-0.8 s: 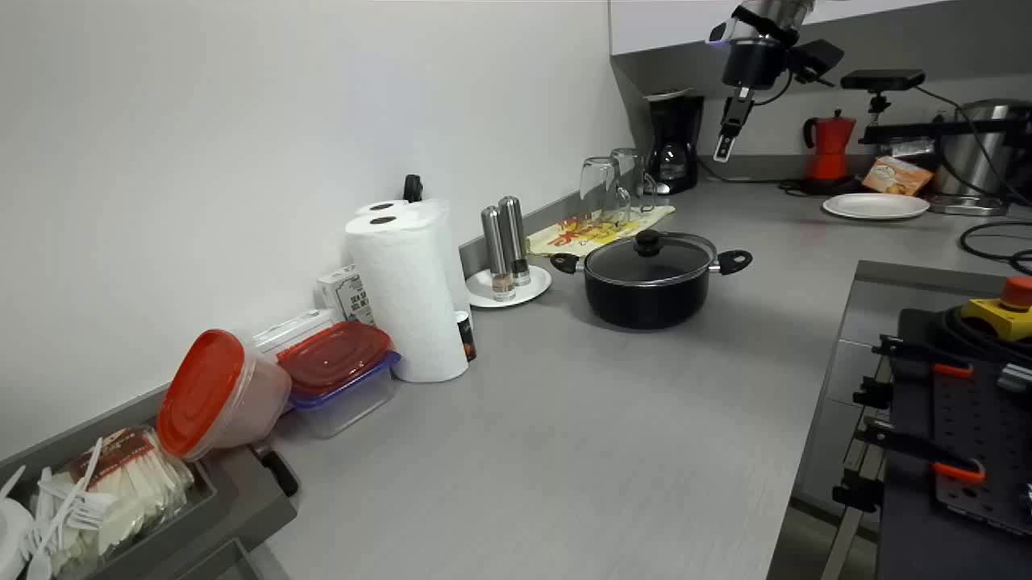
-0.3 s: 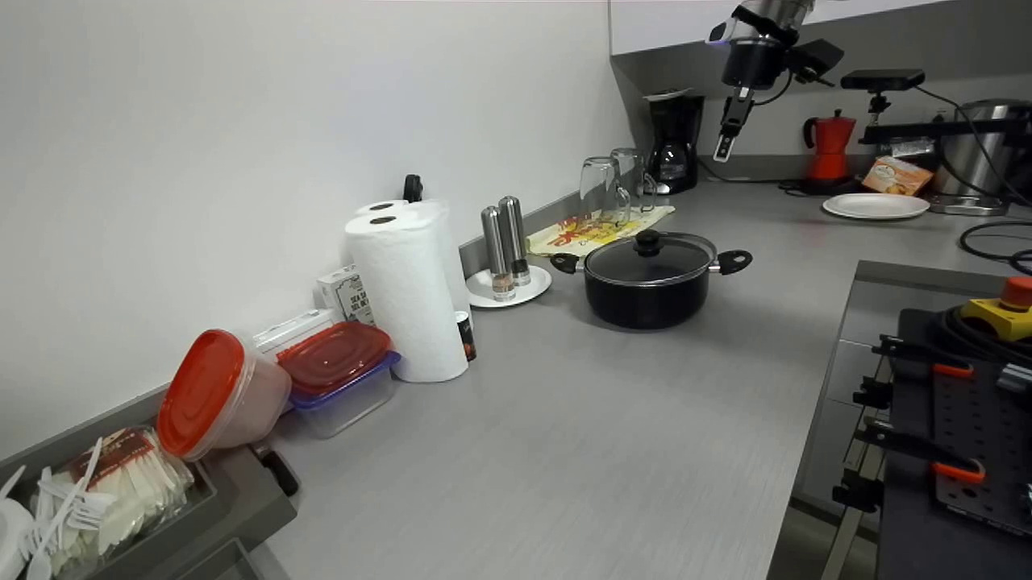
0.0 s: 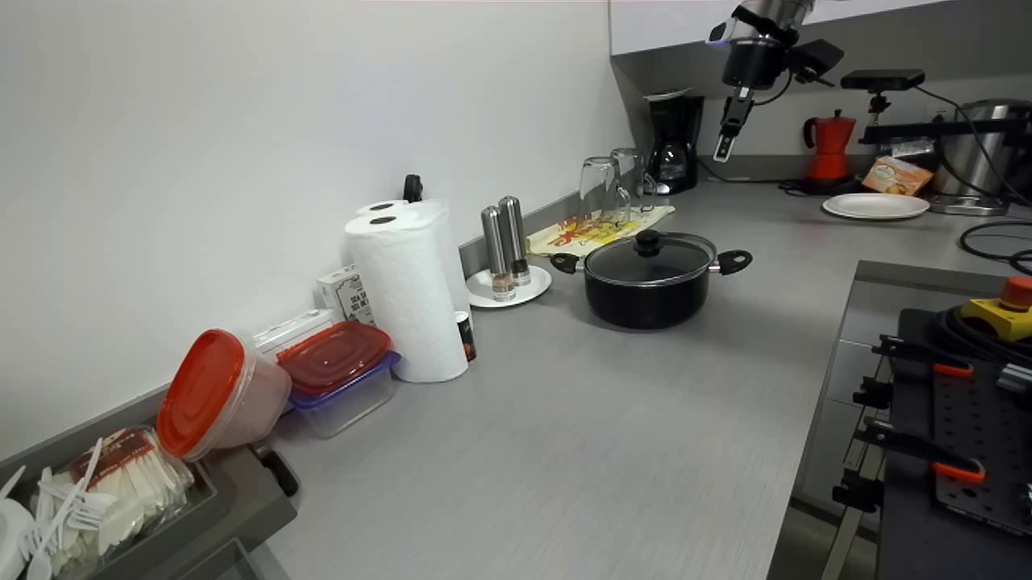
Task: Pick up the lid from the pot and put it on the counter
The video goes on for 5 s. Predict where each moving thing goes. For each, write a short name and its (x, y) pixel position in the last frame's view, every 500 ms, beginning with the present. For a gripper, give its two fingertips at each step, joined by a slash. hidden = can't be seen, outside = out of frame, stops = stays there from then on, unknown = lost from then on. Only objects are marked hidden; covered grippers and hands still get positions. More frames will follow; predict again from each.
glass lid with black knob: (650, 258) (650, 258) (650, 258) (650, 258) (650, 258) (650, 258) (650, 258) (650, 259) (650, 259) (632, 255) (571, 232)
gripper: (719, 162)/(720, 163) (715, 161)/(716, 163) (649, 168)/(654, 179) (634, 202)/(640, 219) (636, 204)/(643, 220) (647, 214)/(655, 232) (649, 226)/(657, 243) (648, 235)/(654, 251) (648, 237)/(652, 248) (633, 233)/(637, 243) (569, 203)/(574, 213)

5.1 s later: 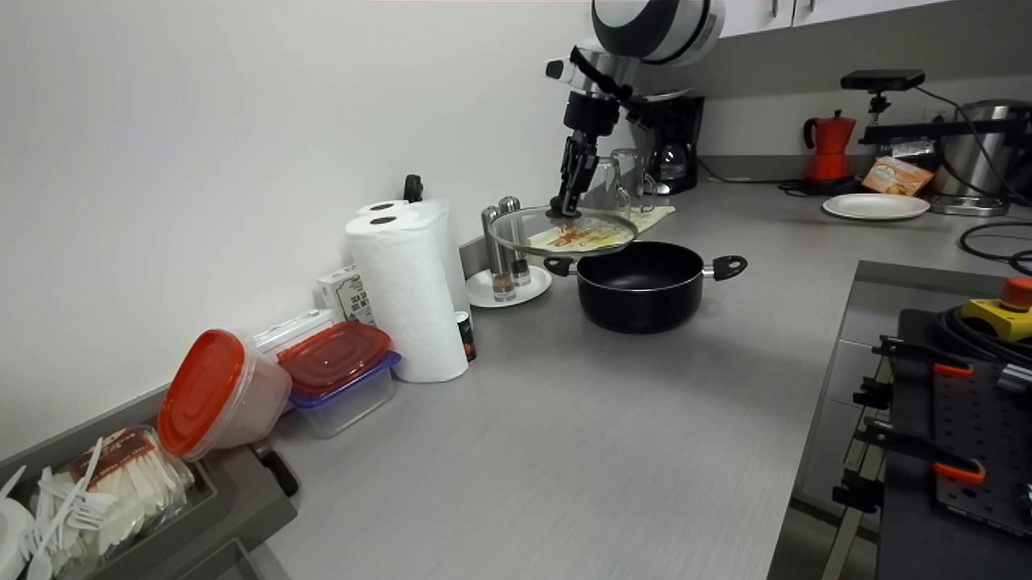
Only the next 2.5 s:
glass lid with black knob: (563, 229) (561, 311) (559, 393) (558, 468) (562, 455) (559, 452)
gripper: (563, 205)/(568, 214) (538, 276)/(549, 286) (536, 379)/(560, 400) (542, 422)/(571, 445) (549, 415)/(575, 434) (542, 408)/(567, 427)

